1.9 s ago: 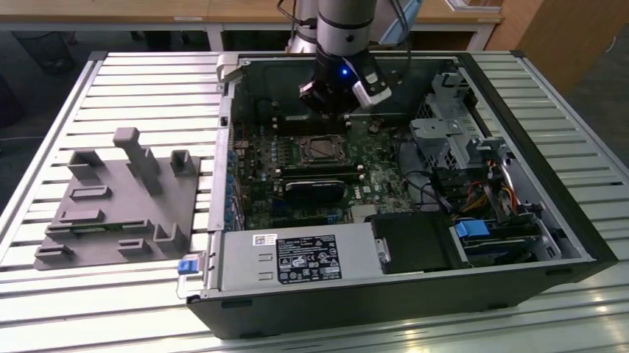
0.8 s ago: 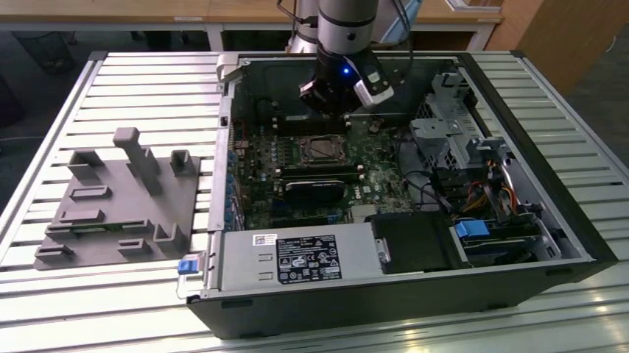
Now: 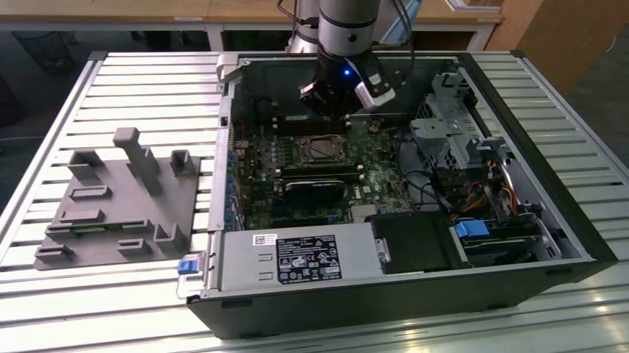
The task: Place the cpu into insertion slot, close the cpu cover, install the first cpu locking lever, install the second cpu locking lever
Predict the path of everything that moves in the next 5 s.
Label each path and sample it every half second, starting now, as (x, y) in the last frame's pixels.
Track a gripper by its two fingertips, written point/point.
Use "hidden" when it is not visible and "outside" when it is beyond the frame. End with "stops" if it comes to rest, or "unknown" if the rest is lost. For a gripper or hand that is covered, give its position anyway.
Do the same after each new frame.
gripper: (334, 135)/(333, 135) (334, 130)/(333, 130) (335, 129)/(334, 129) (336, 133)/(334, 133) (336, 135)/(335, 135) (336, 135)/(335, 135) (336, 136)/(335, 136) (337, 138)/(336, 138) (337, 142)/(336, 142) (337, 148)/(336, 148) (336, 150)/(335, 150)

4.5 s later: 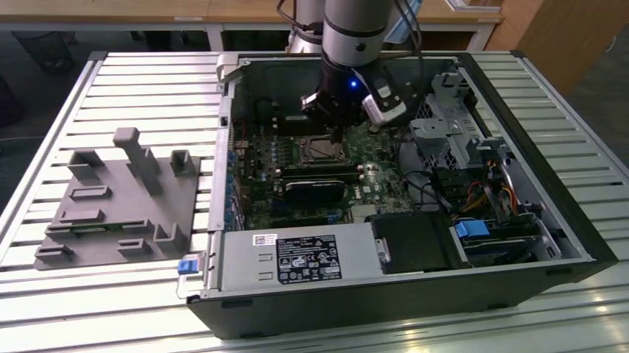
gripper: (337, 148)/(336, 148) (336, 150)/(335, 150) (335, 151)/(333, 151) (334, 153)/(333, 153) (335, 156)/(334, 156) (332, 160)/(331, 160) (322, 162)/(321, 162) (318, 165)/(317, 165) (317, 168)/(315, 168) stops

